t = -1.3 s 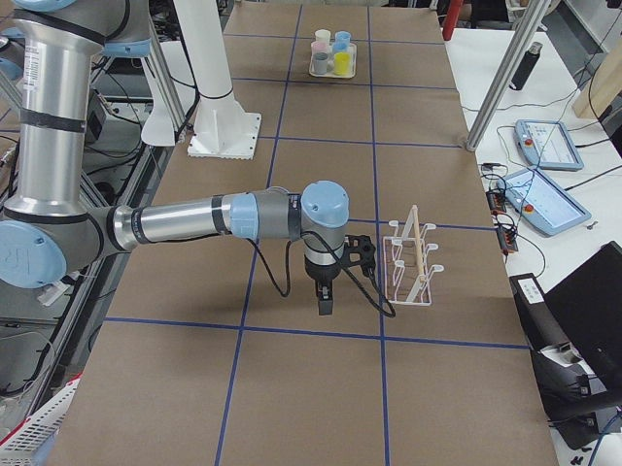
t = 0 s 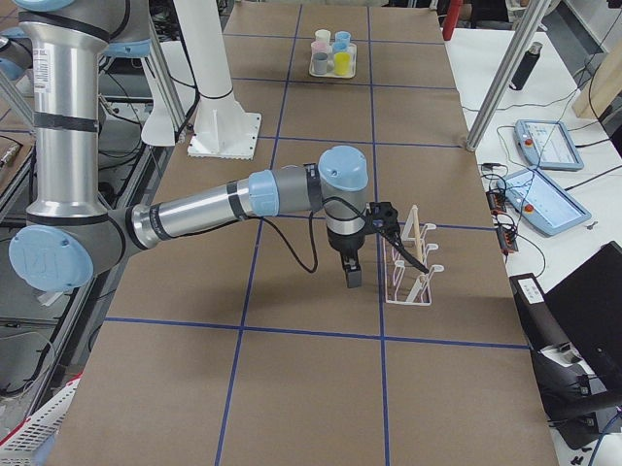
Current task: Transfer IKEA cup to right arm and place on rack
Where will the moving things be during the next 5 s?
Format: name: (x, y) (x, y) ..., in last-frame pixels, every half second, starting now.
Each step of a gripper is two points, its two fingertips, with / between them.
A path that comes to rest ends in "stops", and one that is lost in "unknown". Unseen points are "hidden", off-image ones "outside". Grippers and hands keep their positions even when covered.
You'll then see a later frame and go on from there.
robot's left gripper: outside outside outside outside/(346, 0) (347, 7)/(345, 15) (348, 18)/(346, 26) (349, 26)/(347, 32) (348, 28)/(346, 33) (346, 30)/(344, 34) stops
robot's right gripper: (348, 249)/(357, 280) (368, 223)/(381, 252) (364, 193)/(379, 221) (353, 177)/(363, 202) (348, 174)/(356, 197) stops

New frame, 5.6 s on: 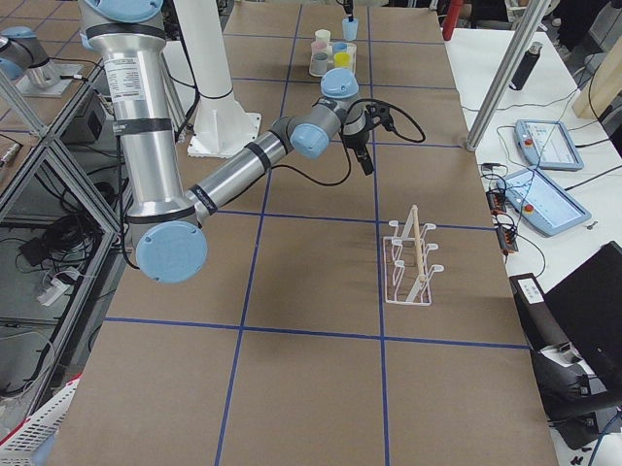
light blue cup: (350, 29) (368, 11) (375, 3) (373, 3) (369, 6) (363, 13) (357, 21) (353, 27) (352, 30) (351, 33) (351, 35)
robot's left gripper: (351, 20)/(351, 20) (368, 1)/(368, 1) outside outside outside (355, 16)/(355, 16) (349, 26)/(349, 26) (349, 29)/(349, 29) (349, 31)/(349, 31) (347, 36)/(348, 35) (347, 36)/(348, 36)
robot's right gripper: (358, 151)/(368, 172) (365, 128)/(378, 147) (380, 121)/(397, 138) (373, 110)/(392, 122) (354, 78)/(376, 87) (345, 68)/(366, 74) (338, 65)/(360, 69) (336, 59)/(358, 62) (336, 56)/(357, 59) (335, 53)/(356, 54) (335, 52)/(357, 53)

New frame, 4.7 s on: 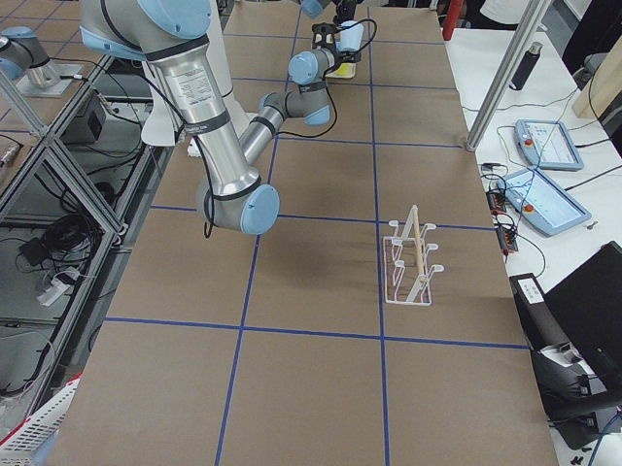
light blue cup: (351, 35) (350, 35) (350, 36) (350, 36) (350, 37) (349, 38) (349, 38) (350, 40) (357, 46) (378, 61) (396, 82)
robot's left gripper: (347, 36)/(348, 36) (347, 36)/(347, 36) (347, 37)/(347, 36) (347, 38)/(347, 38) (347, 39)/(347, 39) (347, 40)/(347, 40) (347, 41)/(347, 41) (344, 43)/(349, 37) (344, 39)/(353, 27) (356, 36)/(362, 28) (359, 31)/(361, 30)
robot's right gripper: (335, 52)/(356, 53) (335, 53)/(357, 52) (336, 54)/(357, 52) (336, 54)/(357, 52) (336, 54)/(357, 52) (338, 55)/(357, 52) (340, 55)/(357, 53) (341, 56)/(358, 54) (348, 60)/(364, 58) (366, 71)/(383, 69) (385, 91)/(403, 87)

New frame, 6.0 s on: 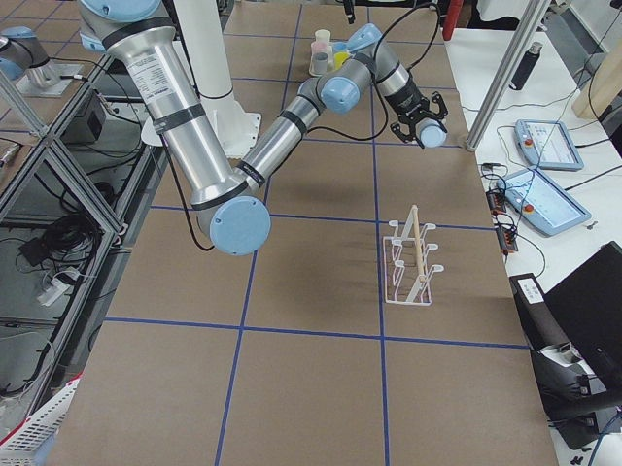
light blue cup: (431, 133) (439, 160) (447, 187) (455, 215) (454, 228) (452, 237) (448, 239) (444, 240) (440, 243) (436, 247) (432, 251)
robot's right gripper: (424, 146)/(444, 132) (446, 183)/(465, 168) (455, 208)/(473, 194) (455, 221)/(472, 208) (454, 237)/(470, 224) (450, 242)/(465, 229) (444, 247)/(459, 235) (441, 248)/(456, 236) (438, 246)/(454, 233) (433, 248)/(448, 235) (431, 249)/(447, 236)

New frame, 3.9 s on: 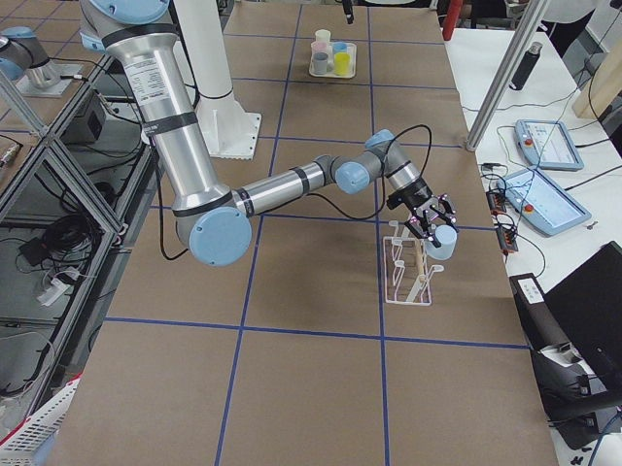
light blue cup: (440, 242) (436, 246) (433, 251) (429, 255) stops
robot's left gripper: (352, 20)/(350, 23) (352, 20)/(350, 23) (352, 20)/(350, 23) (352, 20)/(350, 23) (352, 20)/(350, 23) (349, 18)/(347, 21) (345, 15)/(342, 19) (339, 12)/(336, 20) (336, 15)/(332, 24) (332, 17)/(328, 25) (328, 21)/(324, 28)
robot's right gripper: (439, 246)/(454, 234) (434, 247)/(449, 235) (431, 249)/(447, 236) (427, 249)/(448, 232) (429, 231)/(450, 212) (415, 196)/(440, 176) (391, 168)/(418, 160) (375, 135)/(398, 138) (359, 117)/(378, 125) (353, 114)/(372, 122) (352, 115)/(371, 123)

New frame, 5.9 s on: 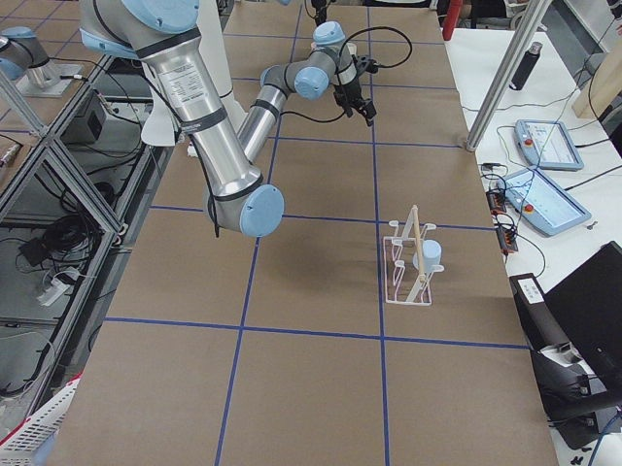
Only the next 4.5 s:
cream white cup: hidden hidden hidden hidden (354, 16) (358, 13) (360, 11) (358, 19) (356, 27) (355, 32)
robot's left gripper: (324, 29)/(322, 33) (324, 31)/(323, 31) (328, 25)/(328, 25) (343, 13)/(343, 13) (356, 5)/(356, 5) outside (358, 3)/(359, 3) (356, 20)/(356, 19) (353, 29)/(354, 28) (352, 32)/(352, 32)
robot's right gripper: (351, 116)/(370, 124) (350, 116)/(369, 125) (349, 116)/(368, 124) (349, 113)/(368, 120) (355, 108)/(375, 115) (350, 97)/(370, 104) (347, 84)/(367, 89) (337, 68)/(358, 72) (335, 64)/(357, 66) (335, 60)/(356, 61)

